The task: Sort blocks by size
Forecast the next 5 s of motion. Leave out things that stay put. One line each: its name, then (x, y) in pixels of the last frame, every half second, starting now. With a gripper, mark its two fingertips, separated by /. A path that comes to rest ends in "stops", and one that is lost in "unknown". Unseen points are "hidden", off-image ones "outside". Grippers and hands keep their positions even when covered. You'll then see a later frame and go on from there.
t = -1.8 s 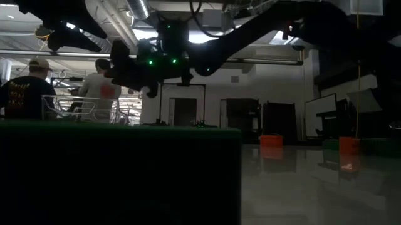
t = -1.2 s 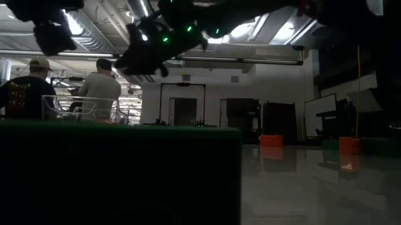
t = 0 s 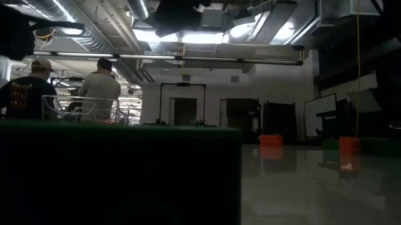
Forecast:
robot's left gripper: outside outside outside (114, 55)/(104, 27) outside outside outside (95, 13)/outside (101, 41)/outside (110, 46)/outside (122, 50)/(93, 5)
robot's right gripper: (158, 17)/(159, 32) outside/(163, 10) outside/(201, 13) outside outside outside outside outside outside outside outside

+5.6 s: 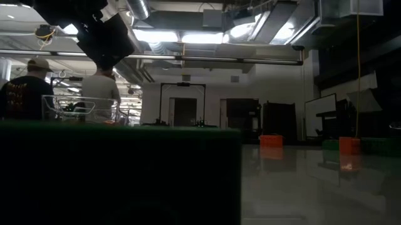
long red block: (350, 146) (350, 146) (350, 146) (343, 145) (324, 138) (256, 93) (202, 10) (201, 7) (198, 9) (187, 15) (120, 55)
robot's left gripper: (130, 53)/(104, 13) (136, 54)/(111, 19) (136, 54)/(111, 19) (136, 54)/(111, 19) (141, 56)/(119, 25) (165, 62)/(163, 50) (191, 44)/(197, 34) (201, 33)/(208, 23) (205, 21)/(210, 14) (197, 29)/(200, 26) (120, 65)/(124, 66)
robot's right gripper: outside (361, 74)/(345, 69) (363, 124)/(343, 119) (359, 147)/(338, 141) (337, 149)/(330, 146) (242, 90)/(239, 91) outside outside outside (192, 0)/(191, 9) (249, 58)/(250, 58)

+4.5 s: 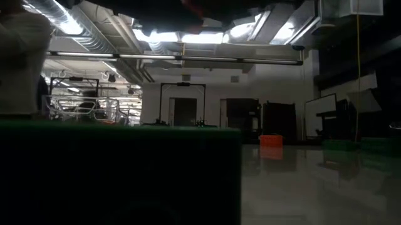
long red block: (192, 13) (125, 52) (105, 117) hidden hidden hidden hidden hidden hidden hidden hidden
robot's left gripper: (200, 26)/(203, 24) (125, 63)/(128, 64) (102, 86)/(110, 88) (100, 93)/(109, 95) stops
robot's right gripper: outside/(190, 8) (244, 53)/(244, 54) (307, 98)/(309, 98) (358, 129)/(360, 124) (359, 128)/(365, 123) (378, 141)/(385, 134) (386, 147)/(395, 141) (365, 139)/(372, 134) (377, 131)/(373, 129) (372, 135)/(365, 132) (382, 158)/(374, 153)

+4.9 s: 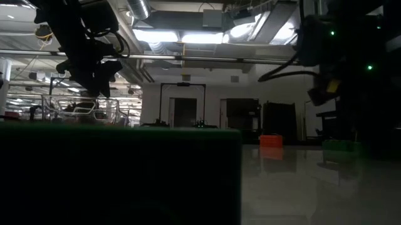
long green block: (378, 150) (363, 149) (276, 114) hidden hidden hidden hidden hidden hidden hidden hidden
robot's left gripper: (100, 94)/(108, 96) (100, 94)/(109, 96) (114, 86)/(122, 87) (141, 55)/(144, 48) (171, 8)/outside (183, 33)/(182, 26) (186, 15)/(188, 6) outside (191, 2)/outside outside (185, 11)/(187, 7)
robot's right gripper: (381, 155)/(373, 150) (372, 158)/(368, 156) (266, 105)/(265, 109) outside outside outside outside outside outside outside outside

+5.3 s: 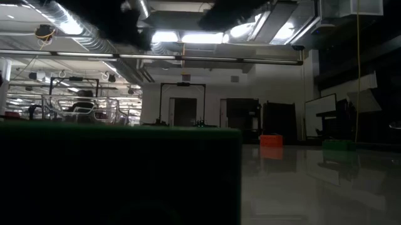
robot's left gripper: (149, 46)/(153, 46) (108, 78)/(121, 80) (117, 87)/(130, 88) (119, 88)/(132, 89) (121, 92)/(133, 91) (121, 92)/(133, 91) (116, 94)/(128, 95) stops
robot's right gripper: (198, 22)/(203, 25) (250, 79)/(251, 77) (265, 109)/(272, 109) (265, 131)/(272, 130) (266, 132)/(273, 131) (270, 133)/(276, 132) (271, 134)/(278, 133) (266, 136)/(273, 134) (265, 134)/(272, 133) (268, 135)/(276, 133) (272, 138)/(279, 135)

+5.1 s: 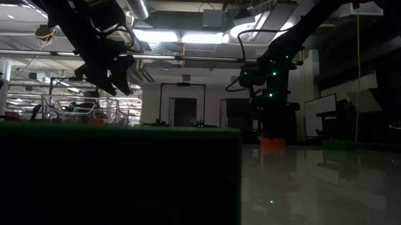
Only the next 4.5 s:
red block: (273, 142) (273, 143) (274, 143) (273, 143) (273, 143) (267, 143) (256, 143) (247, 143) hidden hidden
dark green block: (119, 175) (119, 175) (119, 175) (126, 175) stops
robot's right gripper: (272, 138)/(279, 135) (270, 137)/(278, 135) (279, 138)/(286, 135) (270, 143)/(279, 141) (261, 133)/(270, 130) (276, 139)/(285, 134) (254, 142)/(264, 139) (231, 126)/(239, 124) (239, 134)/(238, 129) (236, 138)/(232, 134)

